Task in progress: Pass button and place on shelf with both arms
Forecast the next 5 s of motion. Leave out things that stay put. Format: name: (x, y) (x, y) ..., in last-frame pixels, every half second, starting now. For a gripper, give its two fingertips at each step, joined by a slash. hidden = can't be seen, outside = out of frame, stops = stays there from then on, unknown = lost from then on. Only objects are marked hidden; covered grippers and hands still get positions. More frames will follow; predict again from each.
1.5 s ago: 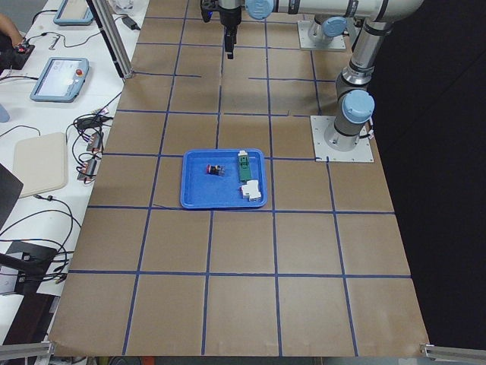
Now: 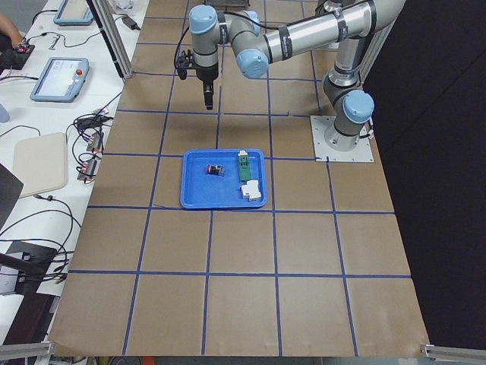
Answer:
red-capped push button: (215, 170) (215, 170) (215, 170) (215, 168) (214, 162) (214, 131) (214, 93) (215, 62) (219, 40) (223, 19) (226, 5)
robot's left gripper: (209, 112)/(209, 95) (199, 150)/(204, 131) (206, 171)/(212, 153) (217, 178)/(221, 164) (220, 172)/(221, 166) (219, 139)/(222, 133) (214, 90)/(219, 86) (214, 69)/(220, 65) (214, 49)/(220, 47) (218, 24)/(225, 23) (223, 4)/(230, 4)

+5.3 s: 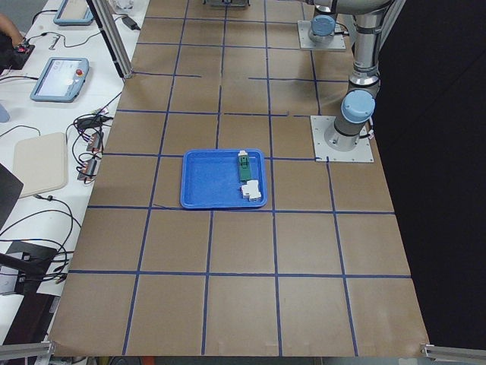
robot's left gripper: outside outside outside outside outside outside outside outside (213, 13)/(231, 4) (213, 44)/(223, 29) (219, 57)/(226, 43)

